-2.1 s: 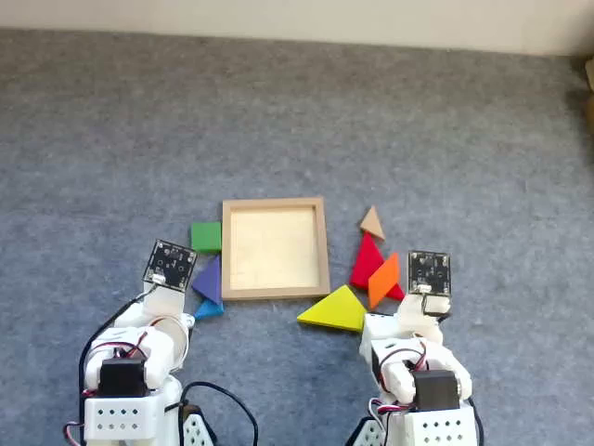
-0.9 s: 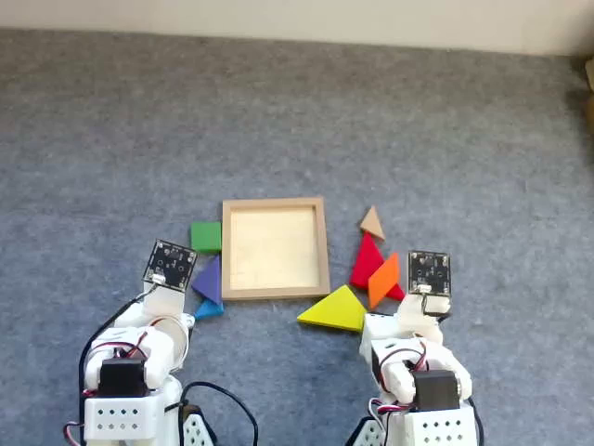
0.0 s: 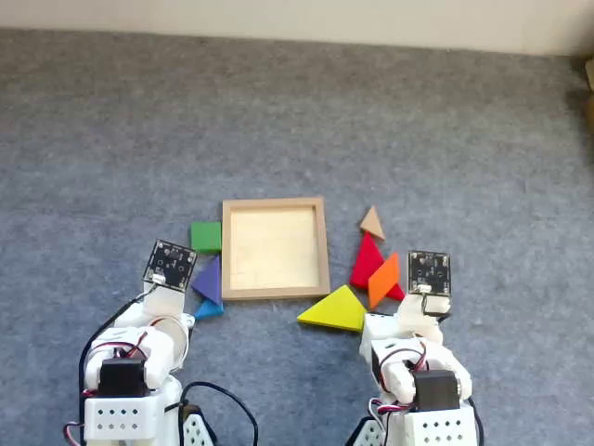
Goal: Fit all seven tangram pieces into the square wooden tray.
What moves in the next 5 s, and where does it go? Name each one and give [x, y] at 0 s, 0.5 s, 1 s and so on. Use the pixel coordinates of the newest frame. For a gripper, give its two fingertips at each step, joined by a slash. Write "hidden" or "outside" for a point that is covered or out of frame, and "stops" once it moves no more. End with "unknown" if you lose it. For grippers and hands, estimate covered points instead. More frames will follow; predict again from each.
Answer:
orange parallelogram: [383, 281] [383, 281] [383, 281] [383, 281] [383, 281] [383, 281] [383, 281] [382, 282] [383, 268] hidden hidden
right gripper: [394, 329]/[406, 329] [398, 323]/[410, 324] [410, 269]/[428, 273] [408, 260]/[420, 263] [390, 268]/[406, 268] [372, 276]/[401, 270] [369, 278]/[402, 272] [369, 282]/[397, 277] [371, 268]/[397, 264] [347, 266]/[371, 260] [315, 268]/[338, 259]

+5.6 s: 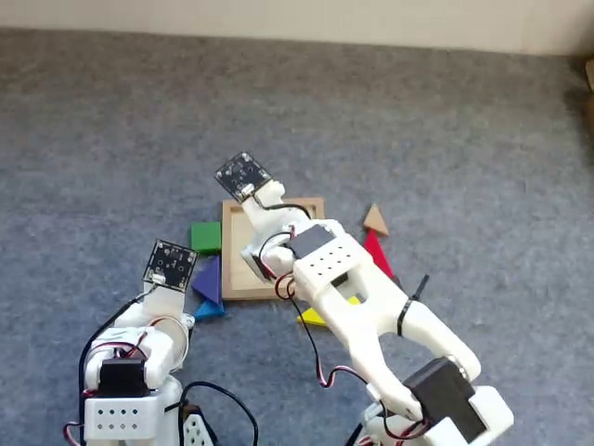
orange parallelogram: hidden hidden hidden hidden [268, 281] [254, 269] [252, 267] [247, 265] [243, 262] [242, 261] [241, 255]
right gripper: [278, 270]/[299, 257] [276, 287]/[297, 273] [274, 303]/[294, 288] [269, 294]/[290, 279] [260, 284]/[283, 270] [247, 273]/[273, 258] [267, 264]/[283, 256] [262, 266]/[274, 260] [258, 266]/[270, 260] [255, 272]/[266, 266] [254, 255]/[265, 250]

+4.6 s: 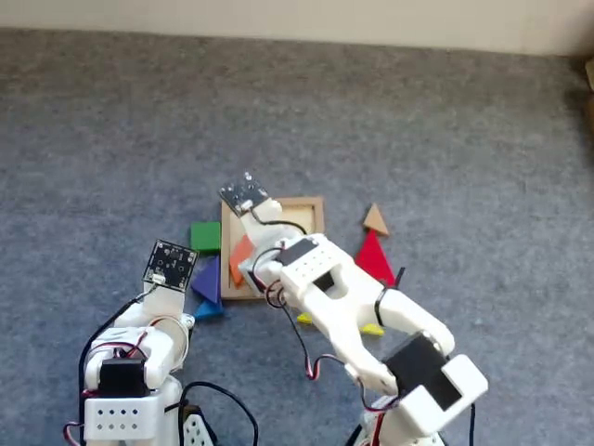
right gripper: [254, 273]/[265, 267] [254, 251]/[265, 245] [262, 234]/[273, 230] [255, 226]/[265, 222] [248, 218]/[258, 214] [266, 224]/[276, 220] [320, 250]/[333, 246] [350, 267]/[382, 259] [351, 269]/[394, 260] [353, 270]/[394, 261] [360, 271]/[394, 264]

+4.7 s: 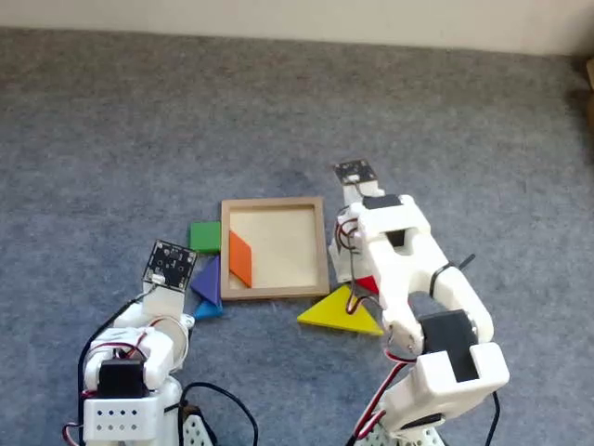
large red triangle: [377, 270] [381, 275] [384, 280] [384, 280] [383, 280] [383, 280] [382, 279] [382, 277] [382, 275] stops
right gripper: [355, 270]/[394, 262] [363, 271]/[394, 265] [365, 281]/[398, 274] [364, 285]/[397, 275] [365, 285]/[396, 275] [366, 285]/[396, 275] [366, 283]/[396, 275] [365, 278]/[397, 272] [364, 270]/[398, 267] [363, 261]/[400, 257] [362, 255]/[401, 252]

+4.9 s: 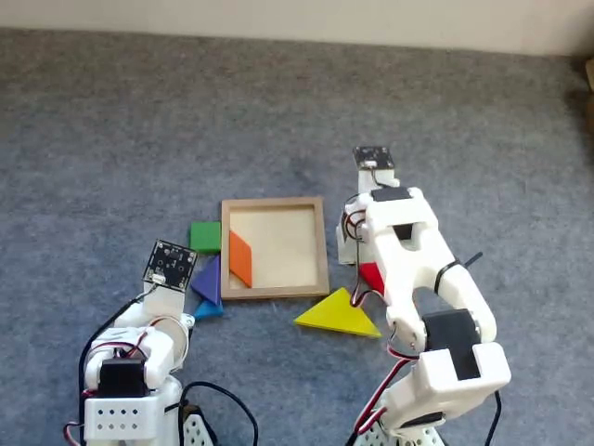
right gripper: [362, 253]/[401, 250] [363, 262]/[401, 258] [367, 265]/[400, 262] [368, 267]/[399, 259] [366, 267]/[396, 253] [366, 269]/[401, 250] [368, 278]/[407, 260] [366, 279]/[402, 261] [366, 277]/[400, 261] [369, 275]/[400, 260] [372, 274]/[402, 260]

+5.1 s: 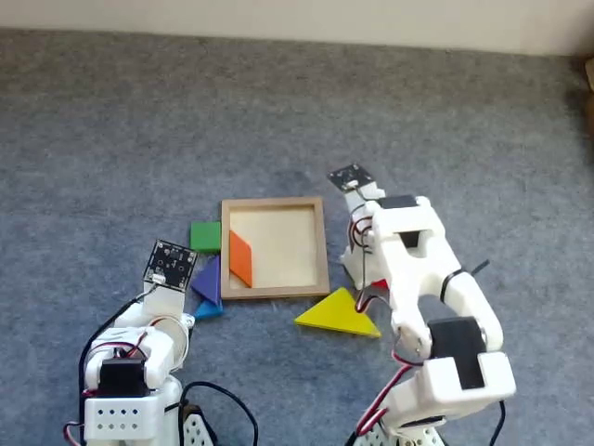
large red triangle: [389, 267] hidden hidden hidden hidden hidden [278, 221] [278, 221] [278, 221] [276, 221] [268, 221]
right gripper: [373, 274]/[403, 260] [366, 264]/[389, 246] [358, 255]/[375, 231] [330, 249]/[343, 223] [303, 243]/[311, 215] [282, 238]/[288, 209] [289, 232]/[302, 207] [299, 230]/[313, 216] [303, 236]/[314, 230] [300, 235]/[311, 229] [291, 232]/[303, 227]

